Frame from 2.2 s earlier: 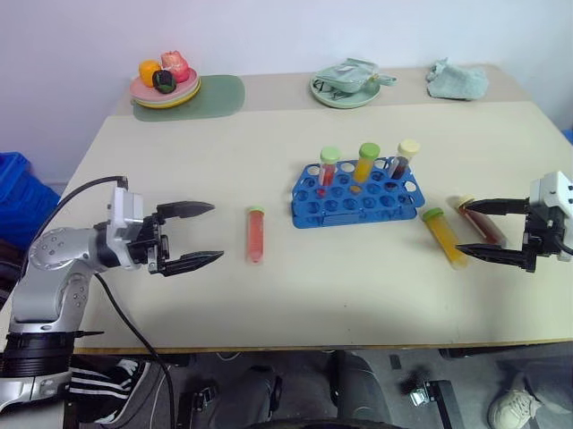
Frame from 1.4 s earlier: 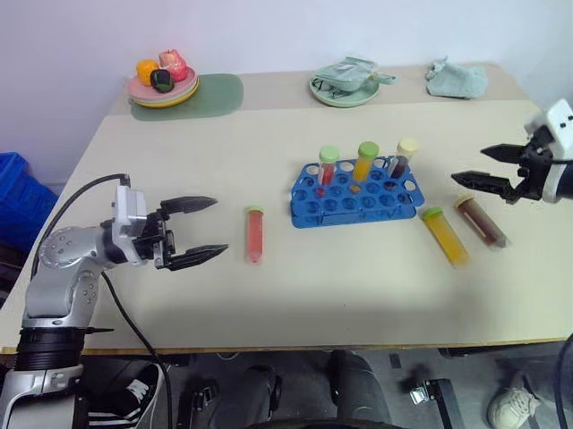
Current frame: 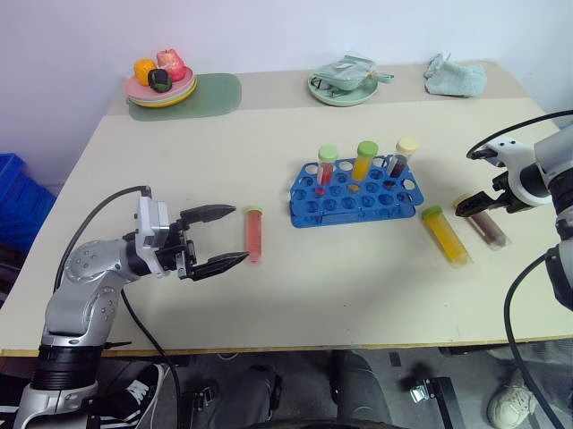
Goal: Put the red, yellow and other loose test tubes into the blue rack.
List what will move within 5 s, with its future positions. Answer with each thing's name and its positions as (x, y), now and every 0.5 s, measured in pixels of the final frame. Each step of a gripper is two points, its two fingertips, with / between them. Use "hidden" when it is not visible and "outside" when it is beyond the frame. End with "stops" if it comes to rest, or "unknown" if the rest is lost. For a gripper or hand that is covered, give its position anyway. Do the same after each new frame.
brown test tube with cream cap: (481, 222) (481, 222) (481, 222) (477, 198) (469, 157) (465, 135) (428, 159) (411, 171) (408, 177) (408, 183) (409, 187)
red test tube with light green cap: (254, 234) (253, 235) (251, 235) (237, 237) (218, 239) (197, 244) (192, 245) stops
left gripper: (236, 208)/(250, 254) (233, 212)/(247, 257) (230, 213)/(244, 258) (229, 206)/(243, 251) (228, 194)/(242, 239) (226, 189)/(239, 233) (228, 184)/(241, 228) (229, 182)/(241, 227) (228, 182)/(241, 227) (233, 184)/(245, 229) (240, 185)/(252, 230)
right gripper: (471, 198)/(456, 214) (473, 202)/(459, 215) (476, 204)/(464, 215) (475, 182)/(463, 190) (472, 145)/(460, 150) (475, 126)/(459, 128) (440, 150)/(420, 155) (424, 162)/(403, 169) (421, 171)/(399, 176) (447, 165)/(418, 181) (469, 166)/(438, 190)

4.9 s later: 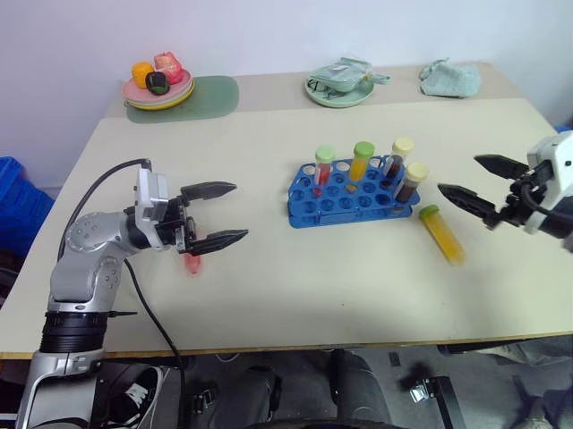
yellow test tube with green cap: (444, 235) (444, 235) (448, 237) (448, 237) (450, 236) (455, 243) (462, 251) (457, 254) (379, 184) (366, 172) (359, 175)
left gripper: (237, 186)/(249, 231) (253, 183)/(267, 230) (256, 189)/(270, 236) (249, 196)/(263, 242) (245, 202)/(261, 248) (244, 201)/(258, 246) (243, 199)/(257, 245) (243, 196)/(257, 241) (244, 183)/(258, 230) (240, 177)/(255, 222) (240, 180)/(253, 225)
right gripper: (474, 157)/(438, 185) (449, 201)/(438, 209) (442, 217)/(429, 228) (439, 220)/(424, 231) (449, 226)/(434, 235) (454, 234)/(441, 243) (461, 244)/(448, 252) (454, 246)/(440, 256) (385, 176)/(366, 187) (376, 164)/(355, 170) (369, 169)/(348, 174)

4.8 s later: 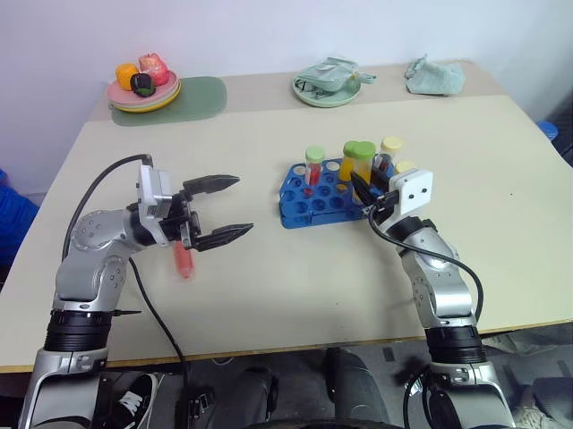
yellow test tube with green cap: (362, 174) (355, 176) (357, 182) (359, 188) (363, 191) (369, 193) stops
red test tube with light green cap: (182, 250) (182, 250) (182, 250) (182, 250) (184, 249) (190, 246) (192, 245) stops
left gripper: (240, 179)/(253, 224) (239, 181)/(252, 226) (239, 181)/(252, 227) (238, 181)/(252, 227) (225, 187)/(234, 225) (196, 203)/(191, 221) (190, 214)/(186, 225) (191, 223)/(190, 231) (206, 229)/(182, 239) (212, 232)/(184, 241) (208, 232)/(192, 239)
right gripper: (372, 167)/(351, 173) (366, 173)/(345, 175) (388, 162)/(363, 178) (409, 152)/(381, 180) (407, 148)/(388, 189) (372, 171)/(368, 220) (369, 186)/(371, 237) (374, 198)/(381, 250) (373, 200)/(379, 252) (373, 199)/(377, 251) (373, 197)/(376, 248)

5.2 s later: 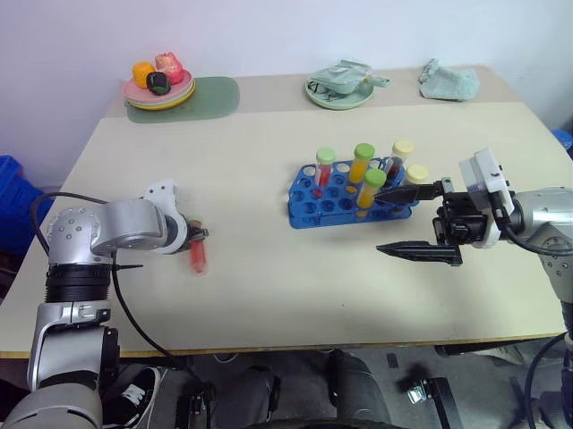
red test tube with light green cap: (196, 246) (200, 181) (284, 139) (327, 174) (339, 186) (343, 191) (342, 187) (336, 186) (329, 192) stops
left gripper: (207, 232)/(195, 239) (209, 173)/(211, 192) (281, 123)/(298, 136) (327, 162)/(337, 181) (341, 175)/(347, 197) (345, 180)/(352, 201) (343, 175)/(352, 194) (333, 168)/(351, 186) (318, 162)/(347, 190) (299, 166)/(330, 199) (211, 185)/(227, 225)
right gripper: (373, 196)/(376, 248) (380, 182)/(373, 231) (403, 163)/(382, 203) (413, 160)/(389, 200) (421, 167)/(397, 206) (431, 171)/(406, 210) (436, 170)/(410, 209) (436, 170)/(410, 209) (435, 168)/(408, 207) (438, 174)/(413, 212) (447, 180)/(425, 220)

